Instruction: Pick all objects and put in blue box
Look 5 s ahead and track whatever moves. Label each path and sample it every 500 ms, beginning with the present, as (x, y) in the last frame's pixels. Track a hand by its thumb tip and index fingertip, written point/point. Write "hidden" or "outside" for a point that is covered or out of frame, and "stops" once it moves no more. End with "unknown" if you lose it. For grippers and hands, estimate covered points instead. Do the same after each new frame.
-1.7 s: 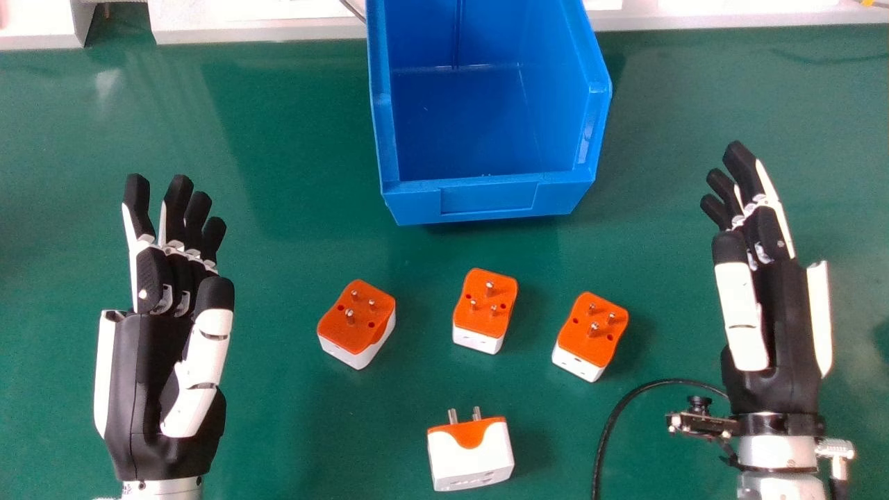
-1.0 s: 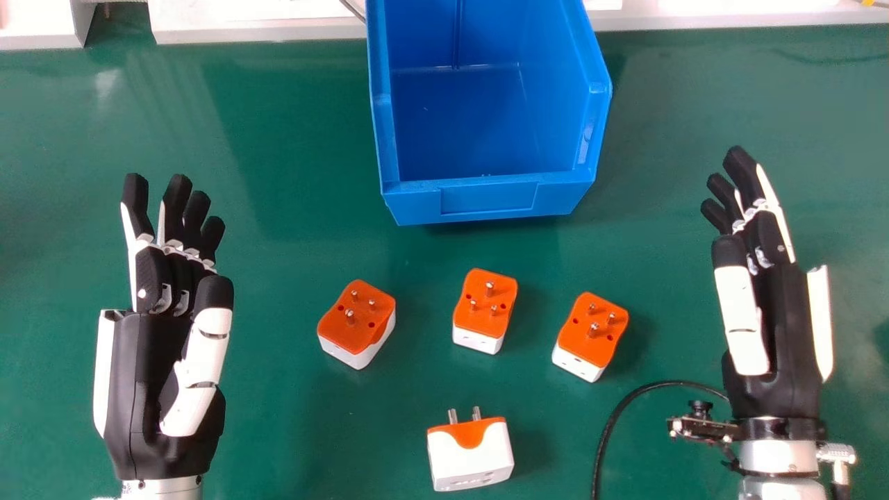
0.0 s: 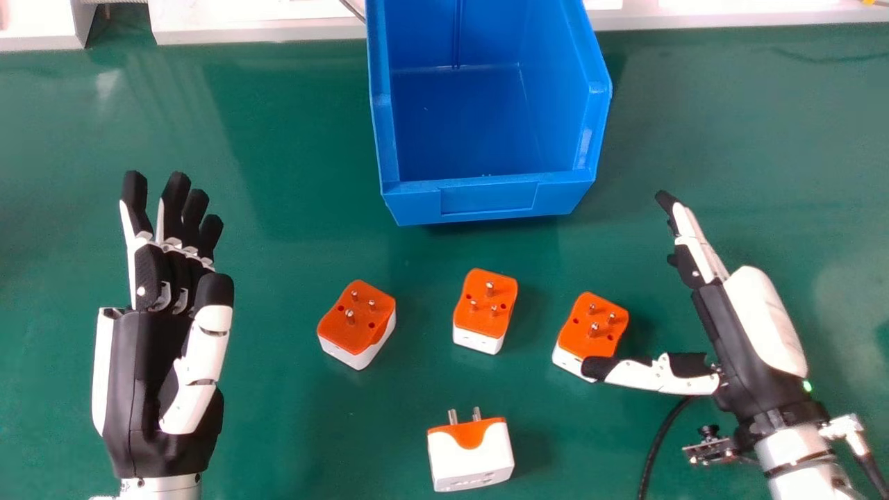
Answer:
orange and white plug adapter: (590, 336) (590, 336) (590, 336) (588, 336) (583, 335) (579, 335) (576, 336) (572, 336) stops
orange and white plug adapter: (485, 311) (485, 311) (485, 311) (483, 311) (477, 311) (474, 312) (470, 314) stops
right robot hand: (588, 368)/(663, 197) (577, 386)/(641, 214) (569, 398)/(627, 227) (565, 394)/(626, 229) (560, 381)/(630, 220) (551, 381)/(623, 217) (541, 385)/(612, 218) (532, 398)/(596, 226) (524, 409)/(583, 234) (521, 409)/(576, 234) (517, 404)/(575, 231)

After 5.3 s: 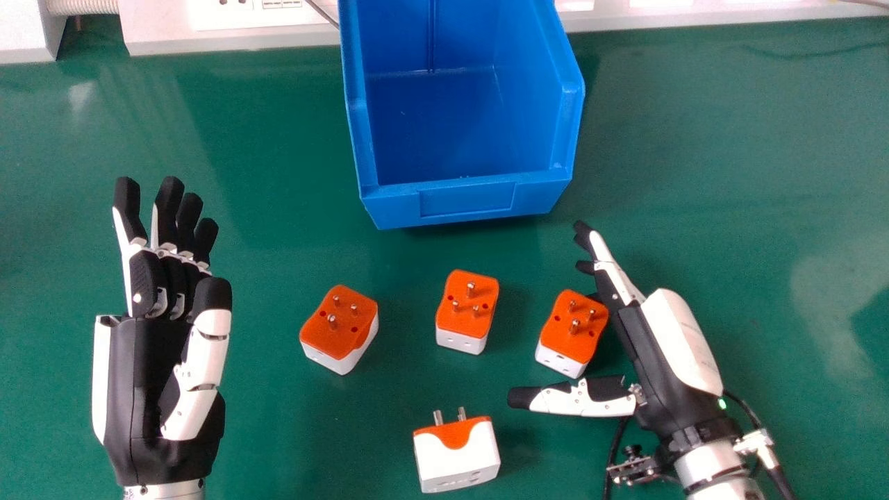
orange and white plug adapter: (572, 333) (578, 335) (585, 338) (595, 341) (600, 328) (604, 230) (570, 91) (522, 17) (483, 0) (507, 16) (514, 23)
left robot hand: (214, 285)/(126, 182) (212, 286)/(123, 183) (209, 284)/(121, 181) (210, 285)/(122, 181) (211, 287)/(122, 183) (217, 287)/(130, 184) (230, 286)/(144, 185) (234, 284)/(148, 184) (236, 279)/(150, 179) (229, 276)/(142, 176) (231, 278)/(143, 177)
right robot hand: (513, 397)/(579, 226) (532, 390)/(547, 264) (546, 387)/(548, 280) (556, 387)/(557, 298) (560, 374)/(560, 289) (559, 281)/(571, 188) (519, 149)/(533, 49) (470, 70)/(485, 8) (432, 33)/(449, 0) (453, 51)/(468, 0) (461, 62)/(477, 0)

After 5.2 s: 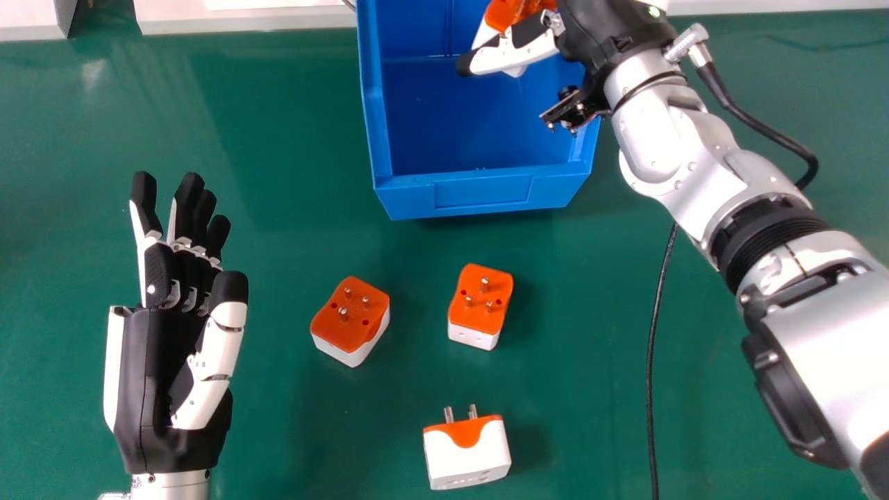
orange and white plug adapter: (515, 25) (491, 90) (459, 115) (432, 64) (432, 67) stops
right robot hand: (463, 65)/(479, 0) (443, 73)/(460, 0) (425, 75)/(444, 0) (427, 56)/(453, 0) (451, 73)/(478, 16) (518, 218)/(542, 98) (564, 348)/(582, 180) (527, 389)/(534, 230) (501, 385)/(504, 230) (494, 381)/(494, 221) (486, 376)/(485, 211)

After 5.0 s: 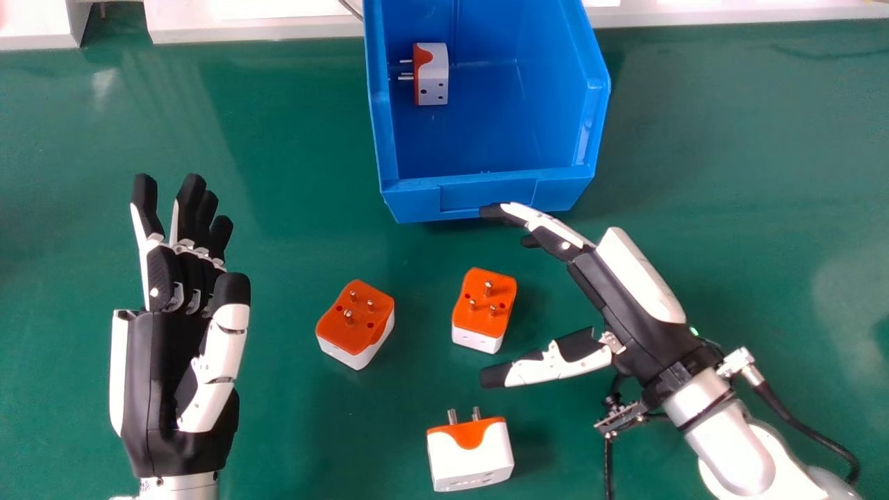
orange and white plug adapter: (429, 74) (428, 74) (426, 74) (422, 74) (419, 75) (416, 76) (408, 81) (399, 86) stops
orange and white plug adapter: (482, 310) (482, 310) (481, 309) (477, 309) (475, 310) (472, 310) (465, 311) stops
right robot hand: (486, 376)/(485, 211) (476, 377)/(477, 227) (466, 372)/(468, 231) (457, 360)/(458, 221) (453, 358)/(451, 220) (453, 364)/(445, 228) (449, 369)/(428, 229) (445, 374)/(410, 230) (444, 374)/(412, 245) (444, 373)/(419, 264) (444, 372)/(425, 282)

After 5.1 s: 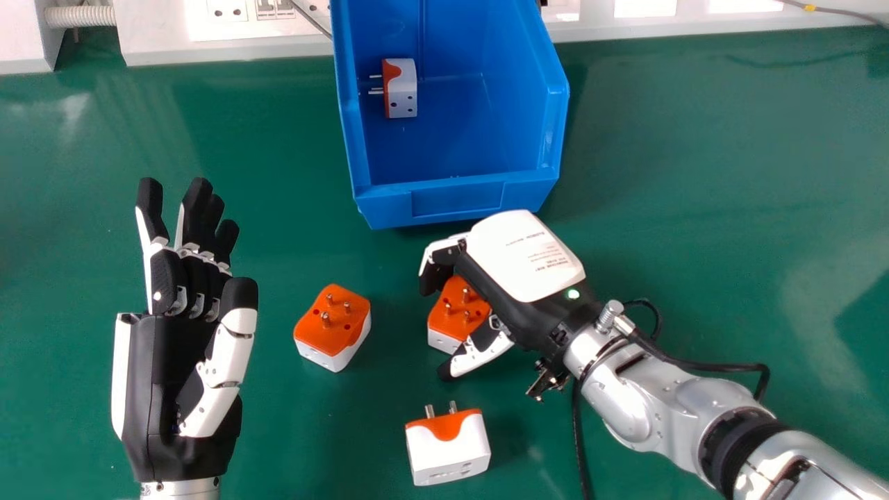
orange and white plug adapter: (397, 87) (409, 82) (420, 76) (427, 72) stops
orange and white plug adapter: (460, 315) (467, 293) (474, 270) (481, 221) (482, 117) (476, 43) (474, 14) (475, 26) (476, 57) (476, 88) (479, 120)
right robot hand: (444, 372)/(426, 286) (449, 351)/(437, 257) (453, 331)/(447, 228) (455, 287)/(456, 172) (447, 189)/(458, 61) (434, 109)/(451, 6) (432, 76)/(450, 0) (438, 86)/(453, 13) (445, 113)/(456, 33) (451, 140)/(459, 54) (454, 169)/(464, 87)

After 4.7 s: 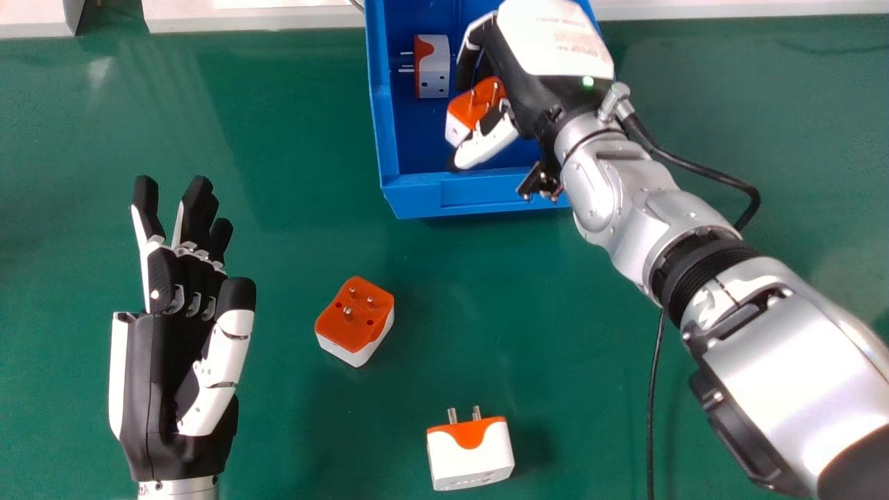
orange and white plug adapter: (478, 114) (479, 123) (475, 121) (468, 95) (478, 88) (479, 90) (474, 93) stops
right robot hand: (454, 164)/(463, 81) (454, 171)/(464, 90) (445, 175)/(462, 84) (412, 167)/(451, 47) (418, 143)/(447, 24) (474, 220)/(466, 72) (545, 432)/(504, 246) (512, 498)/(464, 334) (497, 499)/(436, 365) (505, 499)/(429, 384) (493, 499)/(426, 371)

